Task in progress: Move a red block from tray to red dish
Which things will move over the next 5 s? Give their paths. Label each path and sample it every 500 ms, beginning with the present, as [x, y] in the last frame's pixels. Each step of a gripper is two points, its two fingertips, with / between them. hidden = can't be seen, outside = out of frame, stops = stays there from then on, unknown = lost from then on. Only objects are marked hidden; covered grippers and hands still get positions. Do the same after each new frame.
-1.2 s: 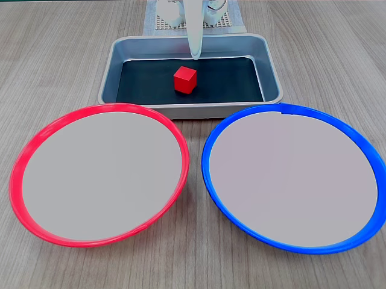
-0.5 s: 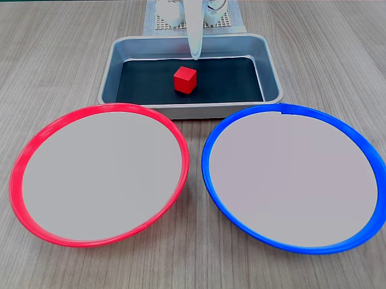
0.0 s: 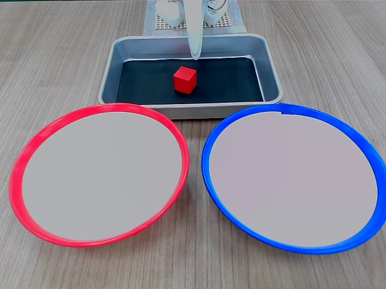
red block: [185, 80] [185, 80] [185, 80] [185, 80] [185, 80] [179, 66] [153, 77] [127, 150] [128, 184] stops
white robot gripper: [195, 59]/[195, 55] [192, 56]/[192, 53] [173, 43]/[180, 40] [153, 44]/[177, 43] [164, 75]/[196, 79] [169, 68]/[193, 73] [146, 80]/[167, 88] [119, 151]/[138, 161] [107, 162]/[122, 173] [116, 85]/[120, 92] [179, 35]/[180, 33]

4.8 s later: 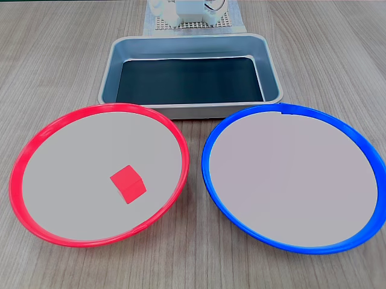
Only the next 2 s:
white robot gripper: [153, 10]/[156, 16] [191, 51]/[191, 46] [189, 58]/[189, 53] stops

